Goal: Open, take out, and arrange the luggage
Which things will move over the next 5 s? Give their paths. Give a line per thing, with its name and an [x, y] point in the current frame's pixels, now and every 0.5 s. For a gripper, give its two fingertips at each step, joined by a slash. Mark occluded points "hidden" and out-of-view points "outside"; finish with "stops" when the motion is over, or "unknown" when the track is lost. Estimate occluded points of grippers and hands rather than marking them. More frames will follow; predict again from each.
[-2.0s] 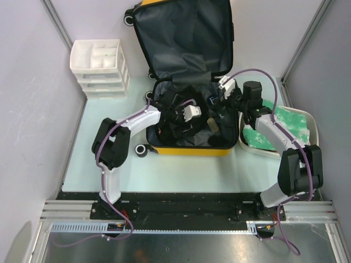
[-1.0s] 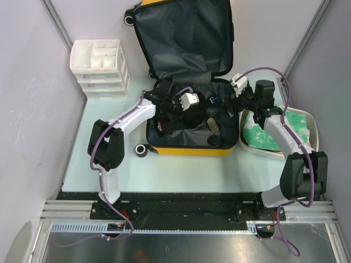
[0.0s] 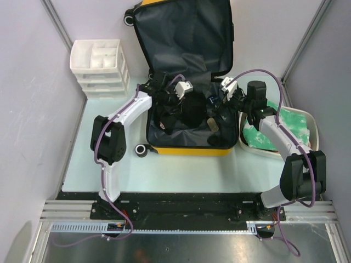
robot's left gripper: [180, 110]/[181, 111] [179, 115]/[182, 119] [179, 112]/[184, 120] [183, 112]/[189, 120] [178, 115]/[182, 123] [175, 113]/[175, 113] [177, 104]/[177, 105] [174, 106]/[175, 107] [177, 111]/[177, 111] stops
robot's right gripper: [212, 110]/[223, 95] [213, 111]/[223, 96] [213, 113]/[223, 98] [213, 113]/[224, 98] [214, 113]/[225, 99] [215, 113]/[226, 98] [208, 110]/[217, 93] [199, 112]/[204, 93] [187, 119]/[189, 99] [184, 126]/[183, 107] [182, 112]/[182, 106]

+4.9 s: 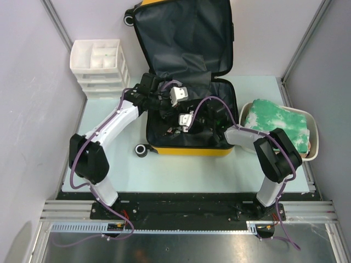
plain black garment: [188, 113] [189, 113] [220, 90] [266, 112] [268, 122] [267, 125] [269, 124] [271, 123] [274, 121] [277, 120] [282, 118]
robot's left gripper: [180, 112]/[180, 112] [175, 92]/[181, 110] [170, 83]/[178, 100] [175, 85]/[183, 101] [172, 96]/[180, 111] [172, 97]/[180, 112] [173, 99]/[180, 114] [171, 99]/[179, 113] [178, 112]/[185, 127] [186, 123]/[189, 132] [183, 122]/[183, 122]
robot's right gripper: [181, 115]/[182, 105] [193, 102]/[193, 101] [237, 83]/[238, 82] [283, 105]/[284, 104] [270, 137]/[277, 122] [267, 143]/[275, 123] [255, 141]/[263, 132] [279, 113]/[281, 111] [258, 133]/[272, 122] [244, 123]/[259, 111] [216, 120]/[228, 111]

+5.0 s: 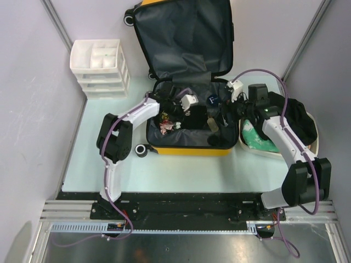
black floral-print shirt: [181, 118] [180, 116] [180, 118] [180, 118] [180, 119] [180, 119] [179, 121] [178, 124] [180, 122] [199, 119] [218, 115]
robot's left gripper: [182, 121]/[182, 121] [175, 113]/[175, 113] [174, 111]/[177, 117] [175, 86]/[181, 99] [183, 100]/[186, 113] [185, 110]/[185, 110] [180, 108]/[180, 108] [178, 110]/[178, 110] [178, 107]/[178, 107] [176, 90]/[180, 106] [172, 90]/[180, 106]
robot's right gripper: [215, 119]/[227, 111] [200, 121]/[207, 106] [197, 120]/[203, 104] [213, 107]/[224, 94] [214, 107]/[226, 97] [211, 107]/[223, 97] [201, 109]/[210, 99] [191, 117]/[195, 103] [190, 110]/[190, 109] [206, 96]/[206, 96] [229, 96]/[229, 96]

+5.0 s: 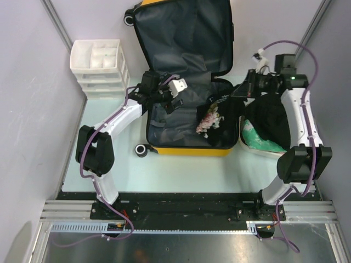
black floral-print shirt: [219, 115] [247, 112] [278, 115] [279, 121] stops
robot's left gripper: [172, 90]/[180, 106] [172, 91]/[180, 107] [172, 94]/[180, 110] [170, 98]/[178, 114] [168, 98]/[177, 113] [165, 97]/[176, 108] [147, 93]/[160, 100] [122, 91]/[137, 93] [95, 87]/[109, 82] [86, 60]/[99, 58] [90, 64]/[97, 63]
robot's right gripper: [233, 95]/[233, 95] [278, 93]/[278, 93] [319, 96]/[319, 96] [321, 123]/[321, 123] [305, 99]/[326, 95] [262, 131]/[276, 127] [272, 123]/[287, 119] [247, 110]/[260, 103] [237, 104]/[250, 97] [234, 104]/[247, 97] [234, 104]/[247, 97]

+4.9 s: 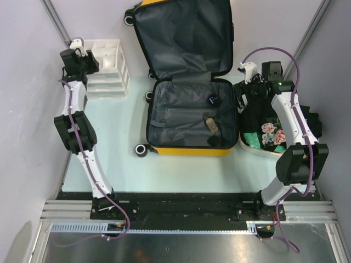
white drawer organizer: [100, 68] [101, 74] [106, 92] stops
beige cosmetic bottle: [211, 123] [211, 123] [211, 123] [211, 123] [208, 122] [201, 105] [192, 80] [177, 69] [155, 60] [133, 50] hidden
robot's left gripper: [90, 64]/[98, 63] [94, 71]/[94, 71] [94, 89]/[100, 89] [80, 76]/[99, 77] [92, 80]/[110, 83] [110, 83]/[126, 87] [143, 92]/[154, 93] [163, 86]/[168, 79] [172, 80]/[175, 75] [162, 73]/[165, 71] [104, 45]/[111, 45]
robot's right gripper: [234, 104]/[247, 97] [234, 104]/[247, 97] [219, 107]/[230, 100] [206, 127]/[216, 121] [209, 131]/[214, 129] [205, 118]/[210, 116] [196, 90]/[201, 87] [182, 84]/[187, 82] [170, 90]/[174, 87] [170, 92]/[181, 83] [192, 89]/[206, 82]

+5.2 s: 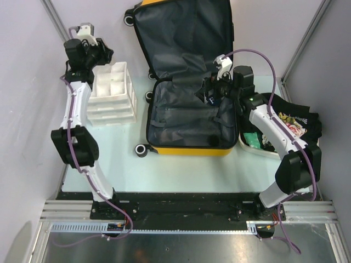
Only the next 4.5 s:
round black compact: [213, 140] [213, 140] [213, 140] [213, 140] [213, 140] [213, 135] [206, 117] [194, 96] [187, 111] [185, 118]
robot's left gripper: [106, 51]/[112, 50] [112, 58]/[118, 58] [110, 60]/[126, 61] [95, 45]/[116, 47] [98, 55]/[118, 57] [97, 56]/[117, 57] [121, 63]/[138, 70] [168, 98]/[176, 117] [162, 99]/[172, 114] [142, 105]/[155, 115]
robot's right gripper: [196, 93]/[210, 85] [210, 100]/[224, 92] [214, 123]/[226, 111] [218, 138]/[226, 129] [211, 144]/[219, 137] [211, 146]/[217, 141] [207, 108]/[213, 105] [190, 99]/[194, 98] [194, 111]/[201, 107] [182, 124]/[188, 118]

